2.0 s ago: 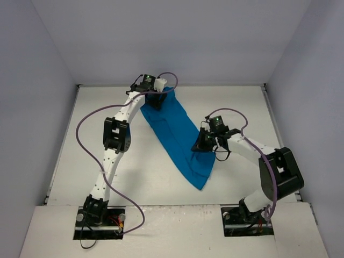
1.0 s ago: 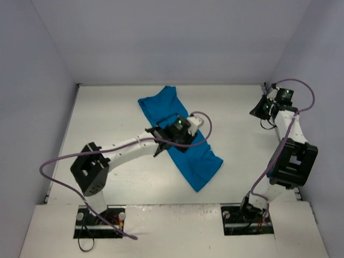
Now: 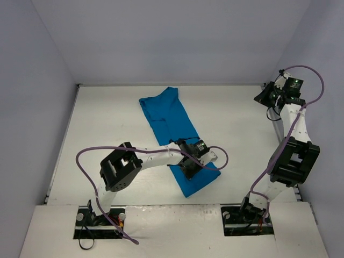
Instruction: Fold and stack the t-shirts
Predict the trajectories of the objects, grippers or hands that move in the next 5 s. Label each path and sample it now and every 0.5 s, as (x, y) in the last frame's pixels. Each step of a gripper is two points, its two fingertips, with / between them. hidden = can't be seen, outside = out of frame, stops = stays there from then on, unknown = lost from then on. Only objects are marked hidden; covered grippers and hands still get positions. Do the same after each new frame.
blue t-shirt: (178, 141) (172, 147) stops
robot's left gripper: (189, 179)/(190, 180) (169, 189)/(169, 190) (155, 191)/(155, 193) (153, 174)/(146, 196) (166, 188)/(155, 200) (169, 190)/(157, 201) (166, 190)/(154, 201) (165, 191)/(153, 203) (168, 194)/(155, 205) (170, 199)/(160, 205) (167, 199)/(158, 205)
robot's right gripper: (254, 99)/(255, 99) (245, 98)/(246, 99) (231, 116)/(233, 115) (218, 149)/(219, 142) (199, 187)/(196, 184) (214, 196)/(208, 191) (211, 190)/(204, 184) (205, 190)/(198, 183) (202, 193)/(197, 188) (200, 193)/(198, 191) (199, 193)/(197, 192)

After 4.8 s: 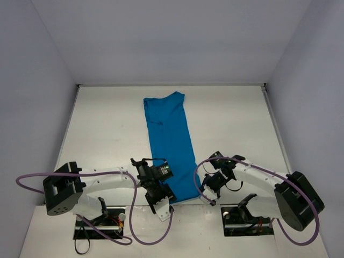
blue t-shirt: (171, 148) (171, 148) (170, 148) (168, 148) (168, 139) (167, 134) stops
robot's left gripper: (168, 199)/(159, 205) (165, 200)/(156, 205) (164, 201)/(163, 202) (158, 197)/(157, 198) (157, 159)/(157, 160) (152, 136)/(152, 138) (149, 120)/(152, 129) (152, 153)/(154, 166) (151, 154)/(153, 167) (151, 158)/(152, 171) (151, 163)/(151, 169)
robot's right gripper: (199, 193)/(198, 192) (199, 193)/(197, 192) (199, 192)/(198, 191) (193, 185)/(193, 184) (186, 154)/(186, 153) (184, 137)/(184, 136) (186, 130)/(183, 123) (193, 163)/(189, 158) (188, 159)/(185, 155) (190, 167)/(186, 161) (187, 162)/(186, 161)

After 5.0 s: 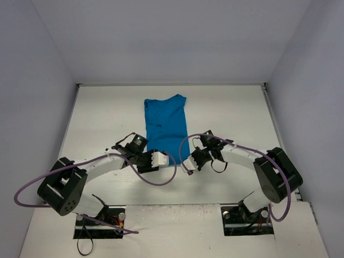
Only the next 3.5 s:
blue t-shirt: (167, 132) (167, 131) (166, 138) (165, 146) (166, 139) (164, 135) stops
robot's left gripper: (151, 163)/(151, 170) (151, 162)/(151, 163) (150, 164)/(150, 165) (149, 162)/(149, 164) (148, 119)/(148, 120) (142, 112)/(149, 119) (119, 82)/(135, 90) (103, 132)/(122, 134)
robot's right gripper: (187, 162)/(186, 161) (187, 160)/(186, 159) (186, 158)/(185, 157) (186, 157)/(185, 155) (185, 120)/(185, 119) (180, 119)/(180, 109) (196, 94)/(204, 82) (225, 128)/(242, 122)

